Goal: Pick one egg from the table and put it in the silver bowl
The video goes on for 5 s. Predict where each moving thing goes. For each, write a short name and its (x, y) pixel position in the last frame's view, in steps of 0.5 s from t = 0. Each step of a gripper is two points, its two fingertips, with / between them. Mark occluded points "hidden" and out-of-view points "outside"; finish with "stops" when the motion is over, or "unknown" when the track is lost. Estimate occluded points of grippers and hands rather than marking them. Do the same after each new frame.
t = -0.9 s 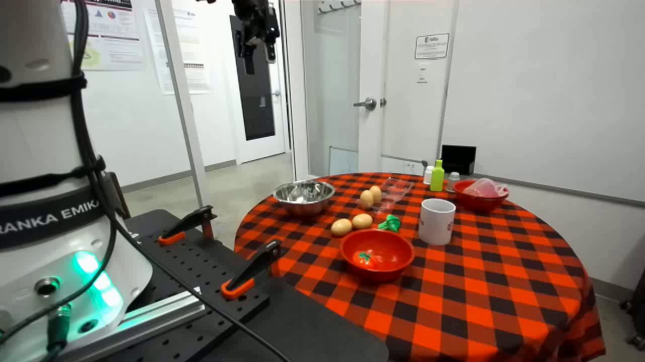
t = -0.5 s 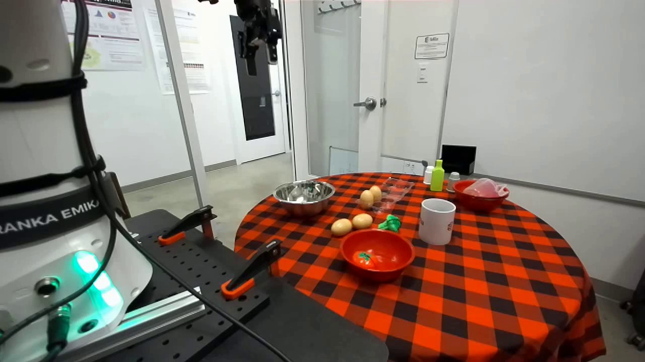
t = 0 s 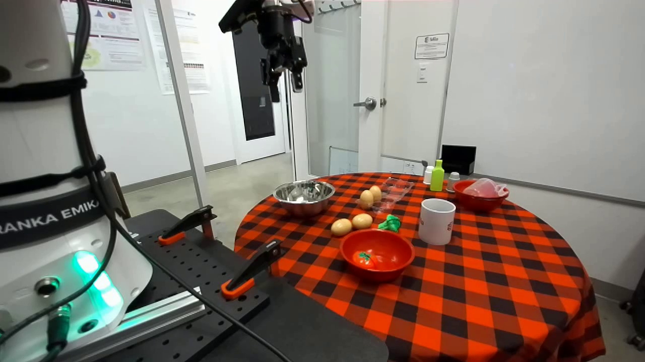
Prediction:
brown egg: (342, 227) (342, 227) (342, 227) (342, 227) (342, 227) (342, 227) (341, 227) (331, 209) (321, 190) (311, 175) (301, 179)
gripper: (299, 93)/(278, 103) (322, 148)/(295, 154) (339, 193)/(311, 189) (351, 212)/(324, 205) (357, 219)/(331, 213) (358, 227)/(332, 222) (349, 235)/(335, 231) (346, 232)/(333, 229) (332, 205)/(319, 202) (320, 180)/(308, 178) (309, 185)/(296, 183)

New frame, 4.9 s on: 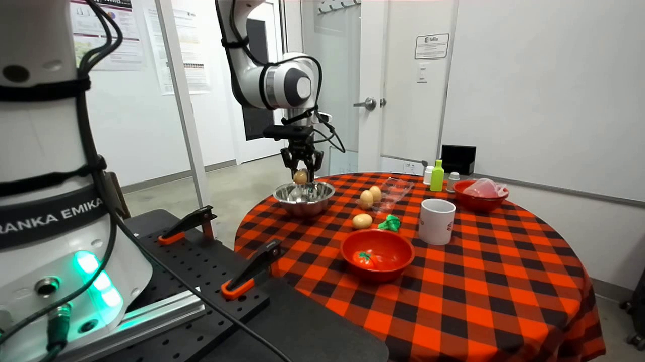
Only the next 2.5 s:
brown egg: (301, 177) (301, 191) (302, 199) stops
gripper: (310, 182)/(297, 181) (306, 202)/(294, 200) (313, 206)/(296, 203) (320, 203)/(297, 200) (320, 184)/(296, 180) (321, 173)/(296, 168)

